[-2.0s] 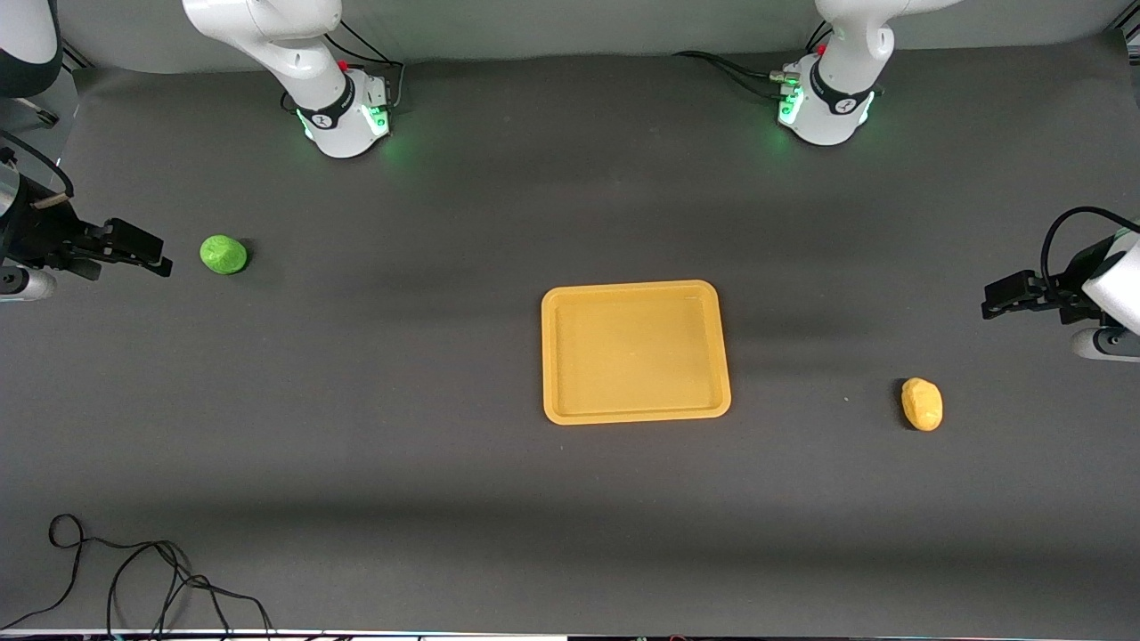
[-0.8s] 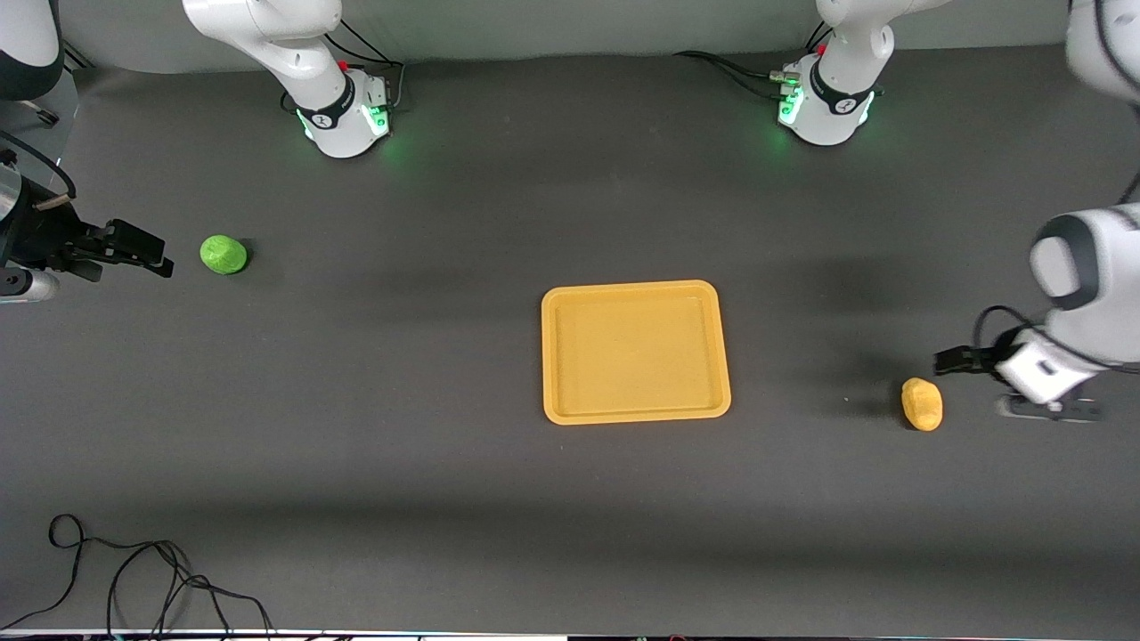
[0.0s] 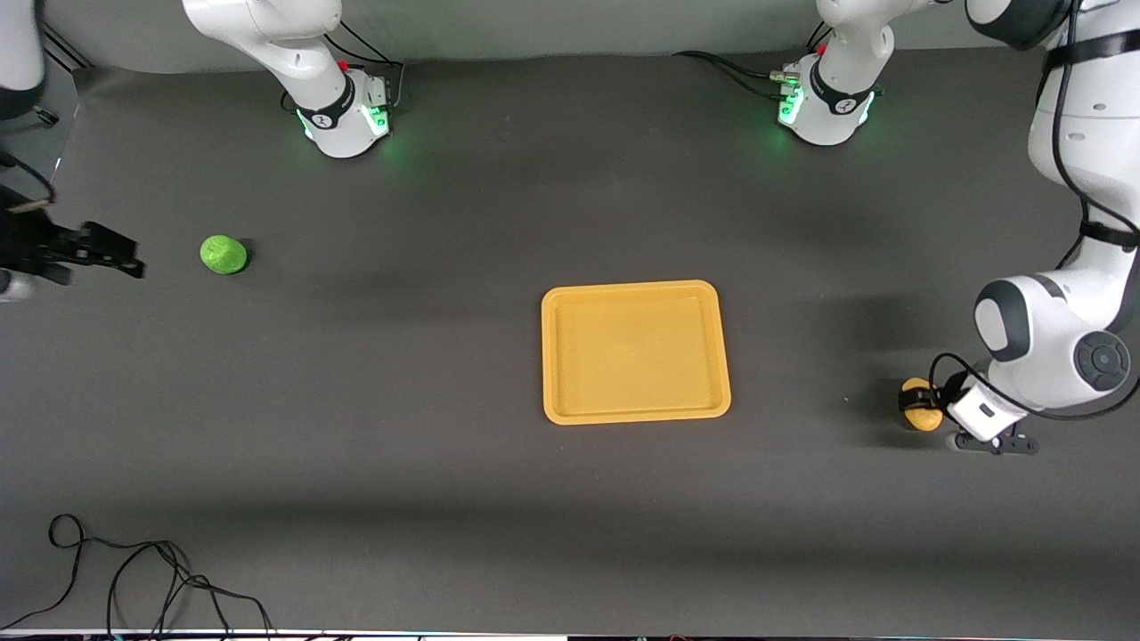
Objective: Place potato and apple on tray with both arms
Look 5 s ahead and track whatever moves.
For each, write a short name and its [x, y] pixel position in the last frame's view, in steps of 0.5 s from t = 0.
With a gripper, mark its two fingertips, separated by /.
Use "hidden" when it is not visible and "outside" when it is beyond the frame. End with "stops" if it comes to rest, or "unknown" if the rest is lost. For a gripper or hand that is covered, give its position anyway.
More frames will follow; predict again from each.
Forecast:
yellow potato: [921, 404] [905, 404] [796, 379] hidden [696, 337] stops
green apple: [223, 255] [223, 255] [223, 255] [223, 255] [223, 255] [223, 255] [223, 255] [229, 258] [187, 275] [89, 282] [238, 326]
robot's left gripper: [904, 408]/[943, 410] [891, 413]/[920, 412] [765, 385]/[795, 383] [694, 340]/[721, 339] [683, 343]/[722, 342] [732, 369]/[783, 368] [970, 364]/[1034, 366] [1009, 316]/[1081, 320] [963, 276]/[1037, 285] [969, 284]/[1043, 293] [978, 287]/[1051, 296]
robot's right gripper: [67, 277]/[134, 271] [21, 201]/[80, 198] [71, 173]/[122, 168] [119, 204]/[163, 201] [162, 240]/[203, 242] [184, 252]/[225, 254] [189, 249]/[229, 253] [212, 258]/[238, 260] [167, 280]/[194, 278] [40, 287]/[81, 280] [141, 347]/[186, 337]

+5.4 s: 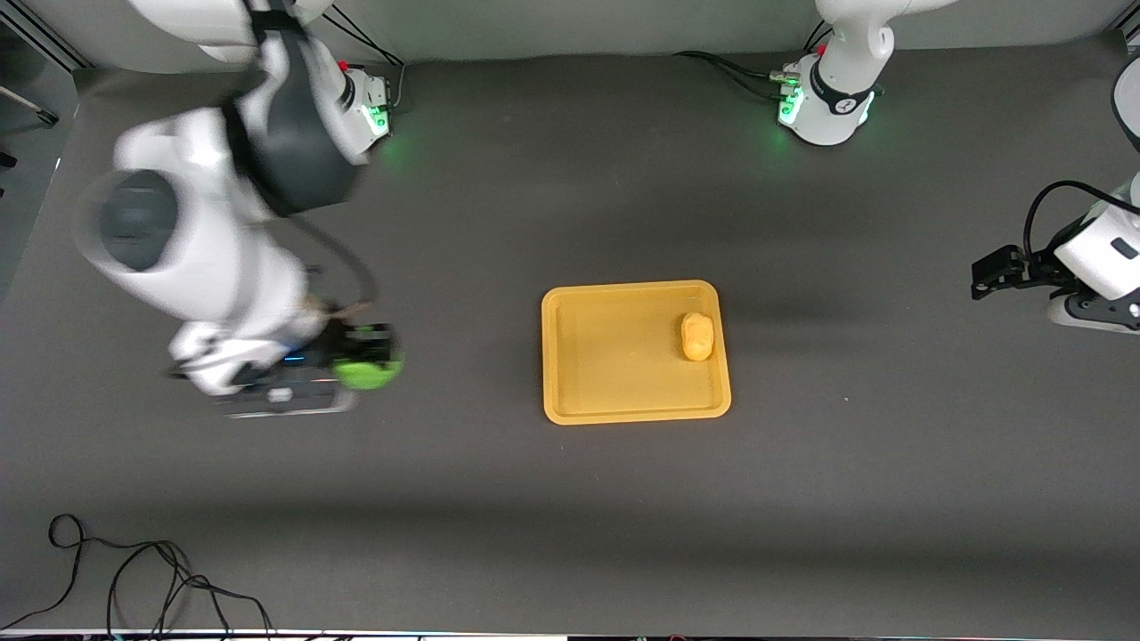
green apple: [367, 363] hidden [632, 327] [628, 347] [627, 353] stops
robot's left gripper: [977, 293]/[1050, 301] [980, 291]/[1052, 300] [1002, 314]/[1076, 322] [991, 324]/[1062, 333] [988, 294]/[1062, 305] [973, 297]/[1045, 307] stops
robot's right gripper: [340, 366]/[383, 364] [555, 311]/[594, 312] [615, 325]/[648, 325] [614, 348]/[646, 348] [603, 355]/[652, 355] [573, 294]/[633, 298] [432, 274]/[503, 281] [218, 297]/[290, 300] [114, 272]/[179, 276] [99, 246]/[161, 250] [91, 251]/[155, 255]

